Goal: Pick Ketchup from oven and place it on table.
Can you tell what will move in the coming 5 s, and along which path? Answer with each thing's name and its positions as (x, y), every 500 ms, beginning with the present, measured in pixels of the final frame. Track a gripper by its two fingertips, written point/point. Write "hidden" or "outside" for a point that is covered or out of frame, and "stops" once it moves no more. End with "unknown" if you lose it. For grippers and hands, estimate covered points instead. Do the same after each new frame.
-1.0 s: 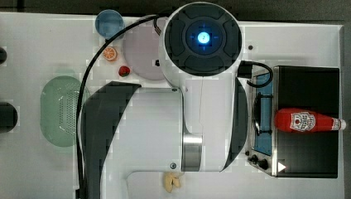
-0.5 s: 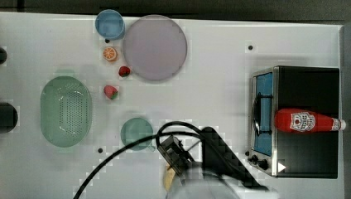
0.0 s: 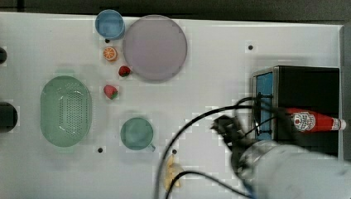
red ketchup bottle: (308, 120) (308, 120) (308, 120) (307, 119) (307, 116) (292, 112) (219, 105) (199, 103) (194, 110) (195, 115) (193, 112)
gripper: (244, 166)/(226, 129) (294, 142)/(287, 109) (317, 138)/(314, 108) (307, 136)/(305, 108) (303, 130)/(302, 112) (292, 128)/(290, 110) (216, 116)/(207, 95) (193, 127)/(188, 109) (189, 124)/(184, 109) (192, 122)/(189, 108) (190, 125)/(184, 102)

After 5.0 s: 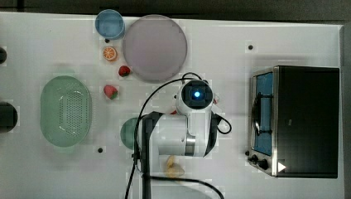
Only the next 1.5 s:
gripper: (191, 125)/(184, 102) (197, 106)/(189, 74) (203, 114)/(192, 74) (199, 111)/(188, 72)

